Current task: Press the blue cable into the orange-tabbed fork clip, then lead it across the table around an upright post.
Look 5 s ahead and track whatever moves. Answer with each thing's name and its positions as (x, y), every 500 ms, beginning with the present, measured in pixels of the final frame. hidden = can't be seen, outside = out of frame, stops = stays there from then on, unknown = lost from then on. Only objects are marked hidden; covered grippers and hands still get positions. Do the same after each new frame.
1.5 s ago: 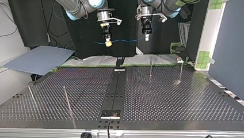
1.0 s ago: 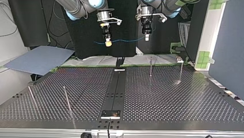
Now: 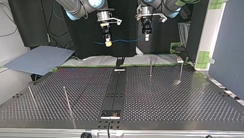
blue cable: (127, 41) (127, 41) (127, 41) (127, 41) (127, 41) (127, 41) (127, 41) (127, 37) (127, 35) (126, 38) (124, 43)
robot's left gripper: (147, 40) (147, 40) (147, 40) (147, 40) (147, 40) (147, 40) (147, 40) (146, 36) (146, 36) (146, 36) (142, 40)
robot's right gripper: (109, 44) (109, 44) (109, 44) (109, 44) (109, 44) (109, 44) (110, 43) (111, 39) (111, 39) (111, 39) (107, 45)

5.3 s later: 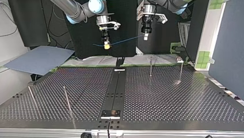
blue cable: (125, 40) (130, 48) (134, 48) (137, 50) (139, 54) (139, 55) (140, 57) (140, 58) (140, 58) (140, 58) (139, 60)
robot's left gripper: (146, 39) (149, 44) (154, 48) (159, 49) (160, 52) (159, 54) (160, 58) (160, 60) (161, 62) (160, 65) (160, 68)
robot's right gripper: (108, 46) (111, 49) (116, 51) (118, 50) (119, 55) (119, 56) (119, 57) (118, 59) (118, 59) (118, 60) (116, 61)

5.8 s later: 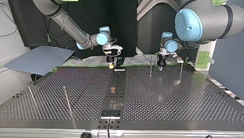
robot's left gripper: (160, 70) (161, 68) (158, 60) (157, 57) (157, 57) (157, 57) (156, 55) (155, 55) (153, 54) (147, 56) (140, 61)

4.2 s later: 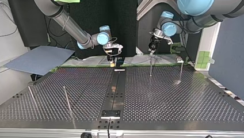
blue cable: (136, 63) (136, 63) (136, 63) (136, 63) (136, 63) (135, 63) (135, 64) (133, 64) (130, 64) (126, 65) (124, 67)
robot's left gripper: (151, 53) (144, 59) (138, 59) (142, 60) (142, 63) (142, 63) (143, 65) (143, 65) (143, 65) (137, 67) (136, 68)
robot's right gripper: (113, 64) (113, 64) (113, 64) (113, 64) (113, 63) (113, 64) (113, 64) (113, 63) (113, 63) (112, 67) (111, 70)

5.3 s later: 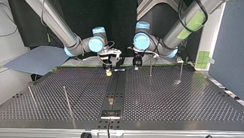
blue cable: (124, 68) (121, 76) (115, 85) (105, 90) (93, 93) (84, 94) (73, 95) (62, 95) (55, 96) stops
robot's left gripper: (136, 70) (134, 78) (133, 88) (130, 95) (120, 98) (109, 100) (97, 100) (85, 99) (80, 97) (76, 100) (73, 109)
robot's right gripper: (110, 72) (107, 79) (101, 89) (87, 97) (72, 100) (63, 99) (53, 99) (43, 98) (35, 99) (37, 98) (35, 100)

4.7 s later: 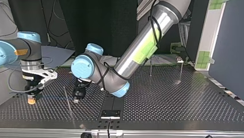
blue cable: (53, 97) (54, 98) (56, 98) (58, 99) (64, 100) (71, 100) (72, 101) (73, 101) (74, 102) stops
robot's left gripper: (75, 102) (72, 113) (77, 108) (82, 98) (85, 96) (87, 97) (89, 98) (91, 97) (92, 97) stops
robot's right gripper: (35, 99) (36, 100) (32, 101) (39, 98) (45, 92) (55, 84) (59, 76) (62, 72) (62, 68) (59, 67) (59, 65)

